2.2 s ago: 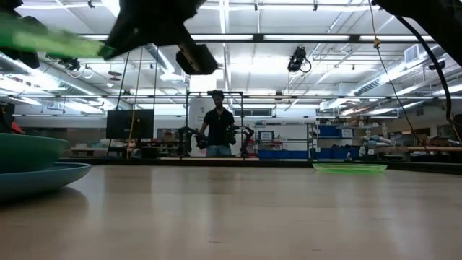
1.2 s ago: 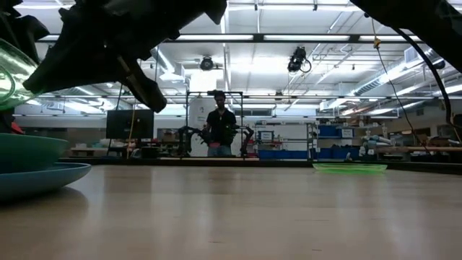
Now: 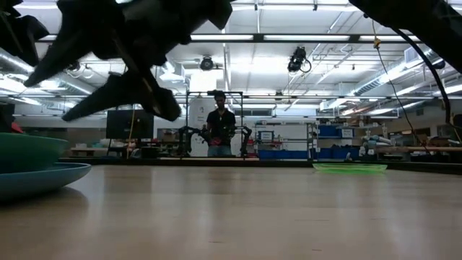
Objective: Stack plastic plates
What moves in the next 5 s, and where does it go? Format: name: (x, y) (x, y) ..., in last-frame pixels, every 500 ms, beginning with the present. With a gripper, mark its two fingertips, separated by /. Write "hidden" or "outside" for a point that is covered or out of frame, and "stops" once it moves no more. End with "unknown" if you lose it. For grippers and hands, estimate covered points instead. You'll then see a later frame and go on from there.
robot's left gripper: (35, 64)/(19, 55) (35, 64)/(19, 54) (34, 64)/(17, 55) (33, 65)/(16, 55) (46, 61)/(31, 53) (95, 21)/(88, 16) (105, 4)/outside (136, 15)/(119, 5) (149, 30)/(133, 23) (137, 62)/(119, 55) (136, 63)/(118, 56)
robot's right gripper: (28, 82)/(63, 116) (73, 108)/(101, 134) (244, 122)/(249, 121) (247, 115)/(249, 112) (291, 115)/(293, 111) (327, 133)/(329, 131) (336, 151)/(342, 150) (339, 151)/(348, 151) (349, 165)/(356, 165) (345, 163)/(350, 165) (349, 164)/(351, 165)

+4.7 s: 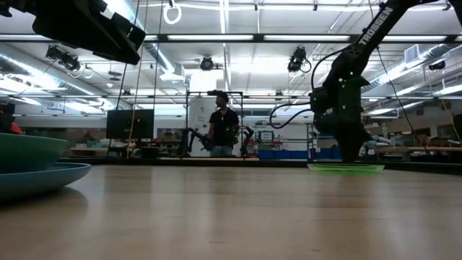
translucent green plastic plate: (346, 168) (348, 168) (349, 168) (349, 168) (341, 167) (325, 164) (294, 155) (257, 140) (225, 123) (204, 105) (201, 100)
robot's left gripper: (136, 62)/(119, 55) (135, 64)/(118, 57) (136, 65)/(119, 58) (134, 72)/(118, 64) (133, 72)/(117, 65) (132, 73)/(116, 66) (105, 76)/(87, 66) (97, 76)/(85, 63) (136, 85)/(138, 81) (158, 82)/(169, 81) (159, 82)/(170, 82)
robot's right gripper: (343, 162)/(347, 164) (352, 164)/(355, 165) (348, 158)/(351, 159) (350, 166)/(353, 167) (346, 167)/(348, 168) (340, 163)/(340, 163) (309, 148)/(309, 148) (274, 125)/(274, 125) (249, 111)/(249, 111) (233, 97)/(233, 97) (229, 91)/(229, 91)

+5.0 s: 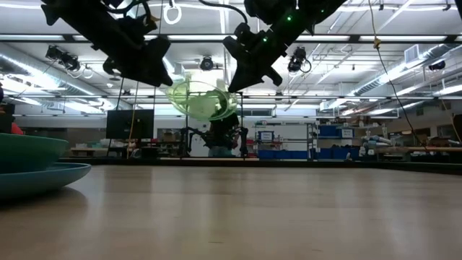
translucent green plastic plate: (201, 100) (199, 97) (197, 97) (195, 96) (191, 108) (152, 110) (59, 90) (3, 88) (1, 108) (0, 116) hidden
robot's left gripper: (159, 82)/(170, 82) (158, 84)/(169, 84) (163, 84)/(165, 84) (164, 84)/(164, 84) (164, 89)/(164, 89) (142, 94)/(142, 94) (33, 92)/(32, 92) outside outside outside outside
robot's right gripper: (229, 91)/(229, 91) (228, 89)/(228, 89) (226, 87)/(226, 88) (222, 84)/(224, 85) (221, 81)/(227, 84) (230, 78)/(236, 80) (230, 80)/(237, 82) (229, 78)/(235, 80) stops

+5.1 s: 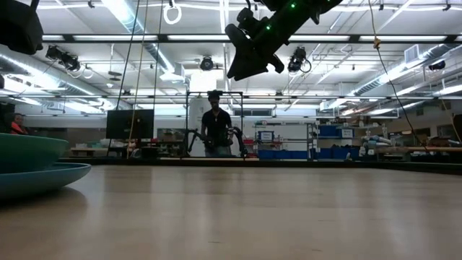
robot's left gripper: outside (37, 89)/(25, 79) (102, 63)/(99, 58) (115, 63)/(115, 62) (114, 52)/(114, 52) (103, 40)/(103, 40) (91, 60)/(91, 60) (104, 72)/(104, 72) (112, 70)/(112, 70) stops
robot's right gripper: (228, 77)/(234, 79) (227, 75)/(234, 78) (226, 74)/(232, 77) (224, 75)/(231, 78) (217, 49)/(221, 54) (274, 12)/(275, 19) outside outside/(347, 7) (344, 25)/(342, 32) (343, 63)/(342, 70) (342, 63)/(343, 68)

